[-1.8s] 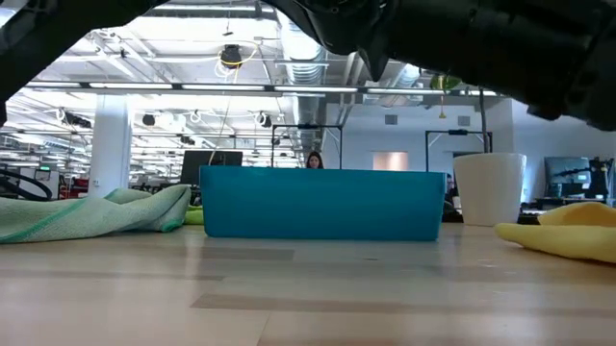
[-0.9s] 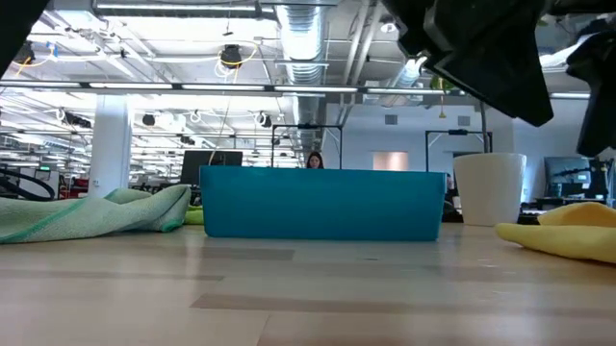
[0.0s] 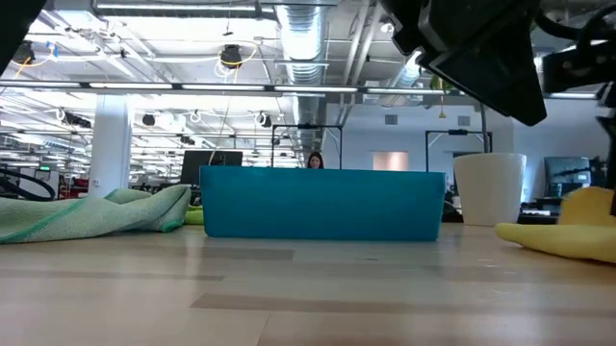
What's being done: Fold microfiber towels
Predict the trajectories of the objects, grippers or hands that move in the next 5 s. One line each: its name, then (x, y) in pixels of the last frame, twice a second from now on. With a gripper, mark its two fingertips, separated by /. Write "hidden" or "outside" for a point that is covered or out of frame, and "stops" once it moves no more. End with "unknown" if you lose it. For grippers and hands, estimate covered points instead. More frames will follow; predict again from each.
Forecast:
robot's left gripper: (516, 107)/(536, 115) (520, 119)/(543, 124) (605, 147)/outside outside outside outside outside outside outside outside (503, 162)/(503, 162)
robot's right gripper: outside/(612, 200) outside outside outside outside outside outside outside outside outside outside

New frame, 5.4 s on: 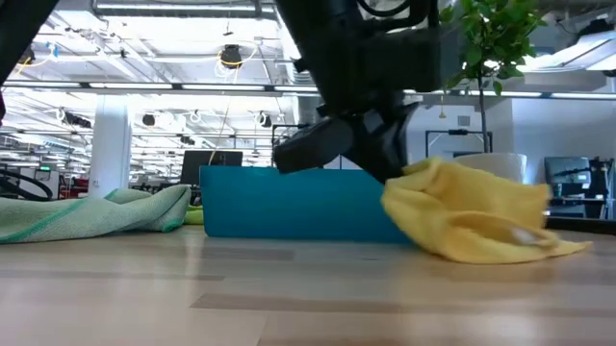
yellow microfiber towel: (472, 213) (430, 188) (364, 168) (334, 170) (322, 179) (321, 185) (324, 190) stops
robot's left gripper: (404, 190)/(404, 190) (393, 139)/(393, 139) (337, 121)/(337, 121) (310, 134)/(310, 134) (304, 153)/(303, 154) (304, 155)/(298, 163) (284, 99)/(281, 106) (251, 39)/(256, 31) (133, 2)/outside (61, 134)/(64, 151) (21, 215)/(21, 238)
robot's right gripper: outside outside outside outside outside outside outside (607, 27)/(555, 49) outside outside outside

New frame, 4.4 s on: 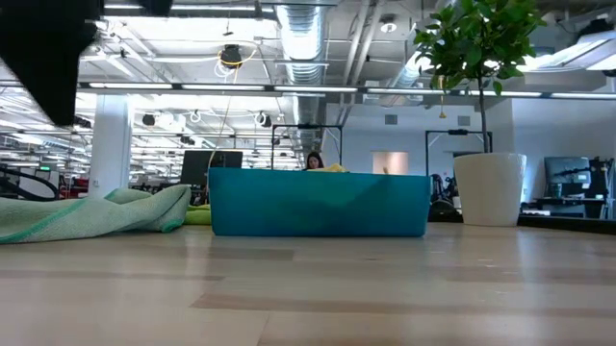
mint green microfiber towel: (89, 215) (93, 218) (97, 221) (103, 244) (104, 250) stops
robot's left gripper: (70, 115)/(69, 128) (17, 206)/(18, 229) (46, 230)/(42, 249) (93, 261)/(69, 264) outside outside outside outside outside outside outside

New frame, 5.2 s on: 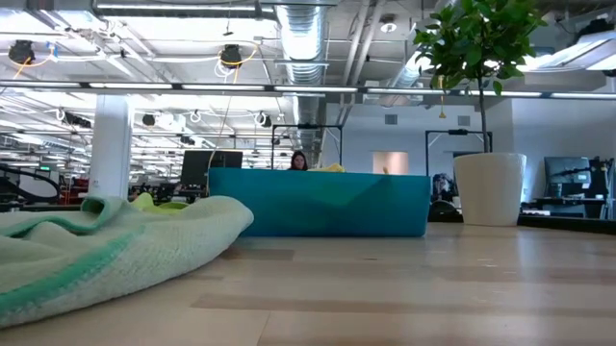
yellow microfiber towel: (325, 194) (325, 194) (325, 194) (325, 194) (322, 194) (325, 190) (334, 186) (347, 191) (354, 194) stops
mint green microfiber towel: (101, 250) (104, 246) (107, 240) (106, 244) (106, 245) (107, 247) (112, 247) (116, 245) (121, 242) (127, 241) (121, 249)
teal plastic bin: (319, 203) (319, 203) (319, 203) (318, 203) (316, 203) (320, 200) (329, 198) (334, 202) stops
robot's right gripper: outside outside (168, 99)/(171, 97) (154, 177)/(166, 174) (190, 207)/(197, 202) (199, 210)/(207, 207) (233, 242)/(232, 236) (236, 236)/(235, 235) (238, 196)/(237, 196) (233, 191)/(231, 191) (224, 186)/(221, 186)

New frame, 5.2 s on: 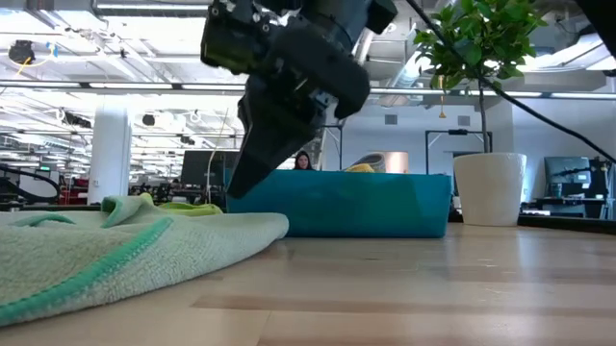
mint green microfiber towel: (115, 253) (115, 253) (115, 253) (117, 252) (118, 251) (119, 250) (118, 249) (118, 249) (119, 250) (122, 246) (137, 221)
robot's right gripper: (236, 193)/(235, 192) (232, 192)/(230, 192) (221, 187)/(219, 187) (211, 193)/(210, 192) (212, 243)/(212, 238) (215, 230)/(215, 227) (212, 224)/(211, 222) (210, 210)/(210, 209) (213, 215)/(213, 213) (219, 220)/(217, 217) (221, 207)/(220, 207)

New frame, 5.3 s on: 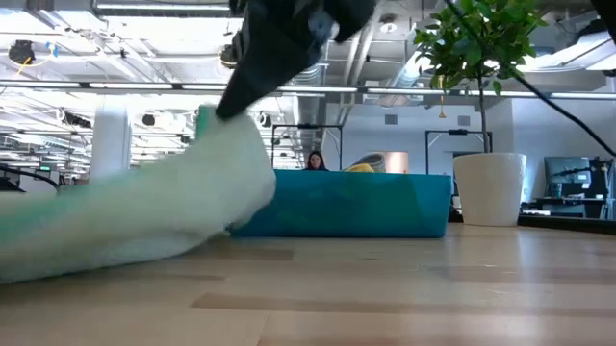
mint green microfiber towel: (146, 206) (124, 144) (169, 111) (244, 98) (325, 114) (357, 126) (357, 129) (348, 121) (332, 108) (308, 173) (308, 173)
robot's right gripper: (226, 125)/(226, 125) (248, 49)/(248, 49) outside outside outside outside (420, 13)/(420, 12) outside outside outside outside

